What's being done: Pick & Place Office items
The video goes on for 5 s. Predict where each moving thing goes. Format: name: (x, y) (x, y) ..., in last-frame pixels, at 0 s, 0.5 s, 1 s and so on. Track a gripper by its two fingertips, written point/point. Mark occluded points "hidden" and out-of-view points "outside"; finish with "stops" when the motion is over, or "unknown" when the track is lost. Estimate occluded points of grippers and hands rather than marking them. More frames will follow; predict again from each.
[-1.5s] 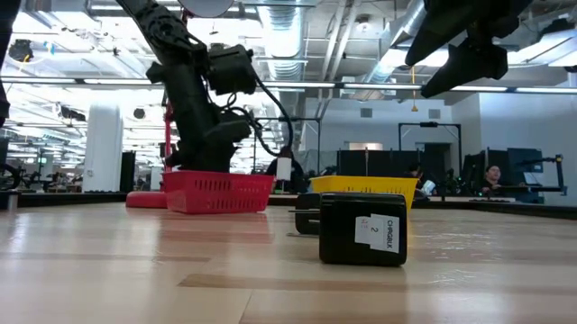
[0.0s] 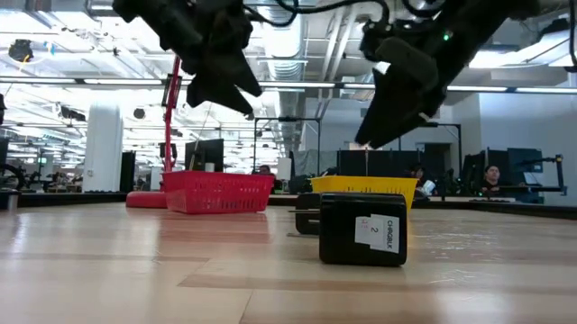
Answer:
robot's left gripper: (251, 113)/(259, 97) (238, 100)/(242, 82) (217, 54)/(217, 28) (243, 7)/outside (245, 11)/outside (244, 12)/outside (244, 12)/outside (244, 12)/outside outside outside outside
robot's right gripper: (360, 142)/(373, 146) (358, 182)/(362, 180) (375, 150)/(373, 158) (361, 175)/(358, 173) (346, 203)/(348, 202) (345, 211)/(346, 208) (342, 208)/(344, 206) (323, 167)/(326, 171) outside/(293, 7) outside outside

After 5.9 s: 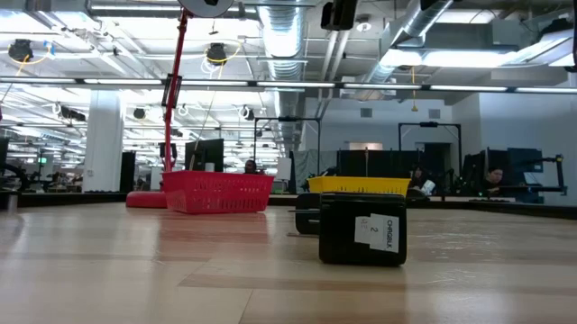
small pink eraser: hidden hidden hidden hidden hidden (252, 31) (244, 64) (229, 117) hidden hidden hidden
robot's left gripper: outside outside outside outside outside outside (231, 102)/(239, 96) (228, 125)/(237, 121) (194, 156)/(203, 153) (190, 173)/(199, 171) (191, 180)/(201, 178)
robot's right gripper: outside outside outside outside outside outside outside outside/(316, 9) outside stops

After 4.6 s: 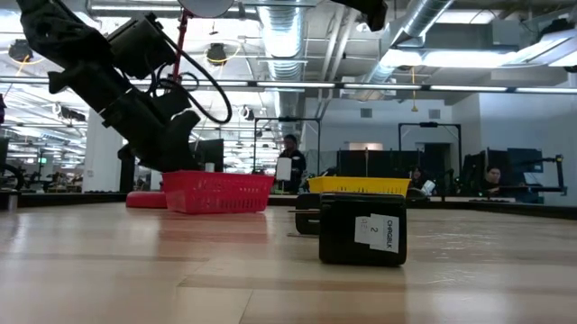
red plastic basket: (218, 192) (213, 192) (208, 192) stops
small black charger: (317, 214) (317, 214) (317, 214) (317, 214) (317, 214) (317, 214) (317, 214) (317, 214) (317, 214) (297, 193) (267, 104)
robot's left gripper: (190, 176)/(199, 175) (190, 180)/(201, 178) (190, 181)/(203, 179) (225, 146)/(234, 136) (223, 94)/(229, 76) (232, 30)/(231, 0) (201, 58)/(183, 26) (191, 57)/(169, 20) (189, 64)/(169, 29) (188, 65)/(172, 25) (201, 44)/outside
robot's right gripper: outside outside outside outside/(322, 35) (289, 17)/(298, 68) (279, 86)/(287, 127) (369, 116)/(331, 140) (356, 181)/(309, 183) (363, 226)/(311, 224) (323, 221)/(304, 219) (265, 130)/(263, 132)

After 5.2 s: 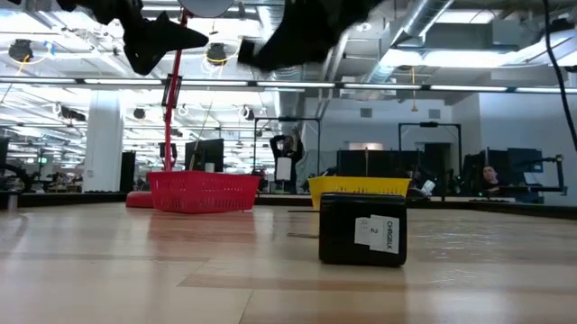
small black charger: (257, 54) (247, 20) (243, 11) (240, 9) (237, 9) (235, 14) (235, 22) (221, 110) (214, 149) hidden hidden
robot's left gripper: (208, 41)/outside (229, 32)/outside (233, 31)/outside (237, 29)/outside (239, 21)/outside (238, 24)/outside (236, 33)/(240, 5) (216, 109)/(227, 96) (208, 148)/(220, 140) (197, 180)/(210, 176) (197, 184)/(213, 179)
robot's right gripper: (256, 70)/(260, 76) (244, 23)/(250, 32) (239, 6)/(245, 17) (239, 9)/(245, 17) (240, 11)/(245, 19) outside/(240, 10) outside outside/(323, 19) (303, 25)/(309, 49) (298, 24)/(306, 48) (298, 23)/(306, 48)

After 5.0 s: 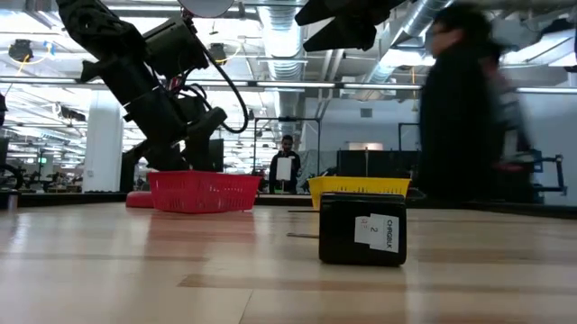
black charger with white label: (362, 229) (362, 229) (362, 229) (362, 229) (362, 229) (362, 229) (353, 226) (290, 49) hidden hidden hidden
robot's left gripper: (197, 184)/(213, 179) (202, 173)/(219, 165) (217, 121)/(227, 108) (219, 114)/(228, 99) (227, 90)/(234, 69) (222, 76)/(225, 50) (220, 76)/(222, 50) (225, 66)/(226, 39) outside outside outside
robot's right gripper: (298, 23)/(306, 48) (299, 15)/(305, 47) (302, 36)/(303, 72) (319, 54)/(311, 102) (392, 114)/(366, 149) (360, 202)/(349, 210) (342, 227)/(335, 227) (285, 58)/(289, 81) outside outside outside

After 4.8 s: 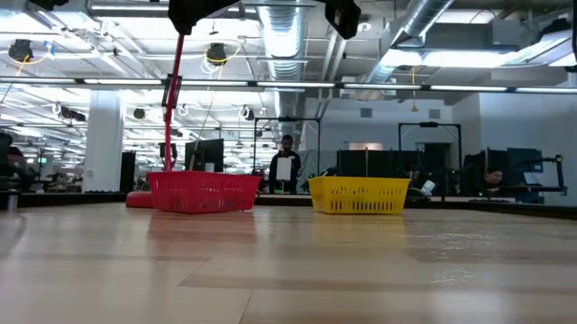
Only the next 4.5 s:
black charger with white label: hidden hidden hidden hidden hidden hidden hidden hidden (230, 106) (213, 144)
robot's left gripper: outside outside outside outside outside outside outside outside (231, 117)/(240, 110) (204, 151)/(213, 148)
robot's right gripper: outside outside outside outside outside outside outside outside/(312, 10) (340, 19)/(349, 61) (330, 74)/(347, 102)

